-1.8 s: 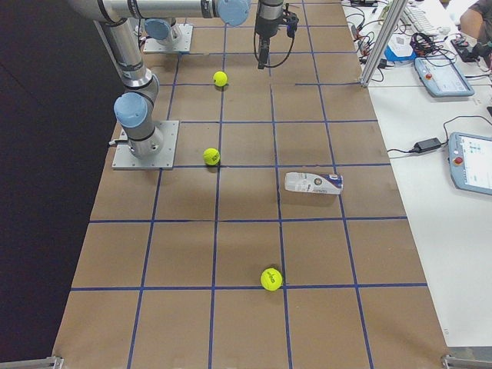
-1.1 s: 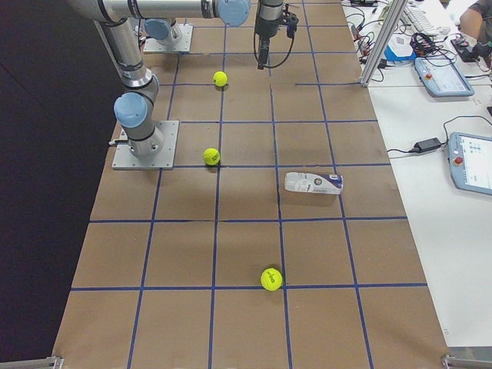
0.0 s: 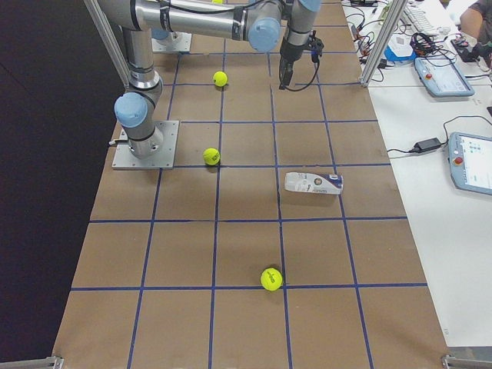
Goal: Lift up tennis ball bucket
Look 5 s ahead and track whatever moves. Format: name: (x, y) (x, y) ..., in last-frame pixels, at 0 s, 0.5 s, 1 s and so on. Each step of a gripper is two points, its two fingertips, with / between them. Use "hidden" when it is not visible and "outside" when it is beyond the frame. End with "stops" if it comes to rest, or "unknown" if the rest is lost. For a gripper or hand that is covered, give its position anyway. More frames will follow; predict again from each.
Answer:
white tennis ball can: (314, 183) (314, 183) (314, 183) (314, 183) (314, 183) (314, 183) (315, 175) (317, 167) (313, 102) (298, 80) (283, 68)
robot's right gripper: (281, 71)/(281, 88) (300, 117)/(298, 136) (309, 146)/(309, 165) (314, 161)/(316, 179) (313, 174)/(316, 193) (313, 176)/(315, 195) (310, 178)/(312, 192) (314, 164)/(317, 176) (309, 100)/(317, 109) (293, 64)/(303, 69) (276, 63)/(288, 62)

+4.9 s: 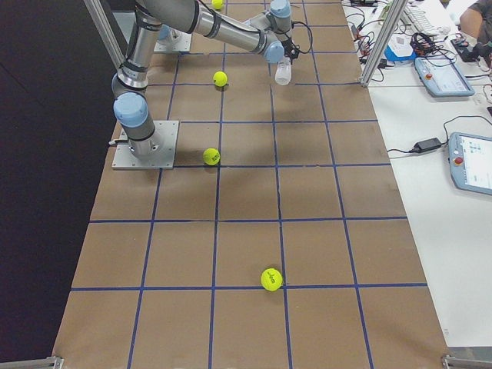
white tennis ball can: (284, 68) (279, 68) (274, 67) (270, 66) (270, 66) (270, 66) (270, 66) (270, 66) (271, 65) (271, 65) (276, 57)
robot's left gripper: outside outside outside outside outside (268, 11)/(270, 15) (265, 30)/(268, 29) (263, 46)/(265, 43) (264, 51)/(266, 47) (267, 50)/(268, 47) (274, 38)/(274, 38)
robot's right gripper: (279, 64)/(291, 63) (266, 60)/(277, 57) (263, 65)/(276, 62) (261, 67)/(278, 63) (271, 66)/(289, 64) (268, 66)/(289, 71) (255, 60)/(272, 73) (249, 52)/(258, 69) (255, 51)/(263, 68) (263, 43)/(268, 59) (263, 44)/(267, 60)

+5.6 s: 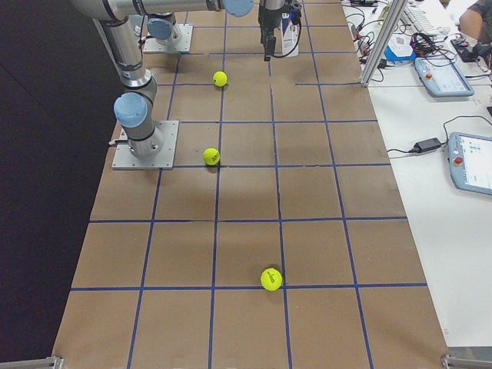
white tennis ball can: (290, 35) (295, 39) (300, 43) (300, 47) stops
robot's left gripper: (289, 15)/(289, 15) (299, 15)/(299, 15) (300, 29)/(300, 30) (300, 37)/(299, 40) (301, 27)/(297, 36) outside/(285, 7) outside outside outside stops
robot's right gripper: (263, 45)/(266, 61) (265, 44)/(269, 60) (265, 46)/(269, 63) (265, 48)/(269, 64) (264, 53)/(268, 69) (268, 53)/(271, 70) (272, 49)/(273, 65) (273, 47)/(274, 63) stops

